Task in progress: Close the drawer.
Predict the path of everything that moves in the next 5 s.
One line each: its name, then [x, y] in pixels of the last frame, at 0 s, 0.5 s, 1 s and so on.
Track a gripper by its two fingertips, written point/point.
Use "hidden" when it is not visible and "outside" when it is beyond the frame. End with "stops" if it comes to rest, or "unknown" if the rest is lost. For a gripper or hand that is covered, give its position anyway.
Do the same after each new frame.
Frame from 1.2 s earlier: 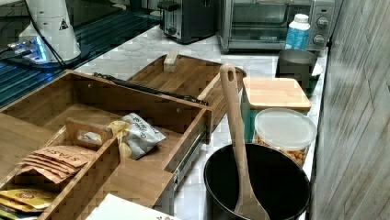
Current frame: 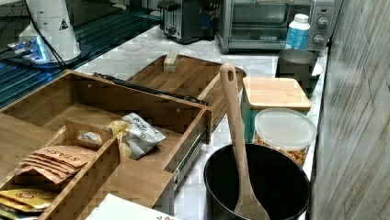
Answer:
wooden drawer with black handle: [108, 126] [108, 126] [108, 126] [101, 131] [88, 143] [64, 166] [40, 188] [39, 189] stops
silver and yellow chip bag: [128, 136] [128, 136] [128, 136] [122, 141] [119, 144] hidden hidden hidden hidden hidden hidden
black robot gripper: outside outside [170, 89]/[174, 91] [155, 96]/[159, 97] [141, 108]/[145, 109] [127, 128]/[132, 129] [113, 147]/[119, 149] stops

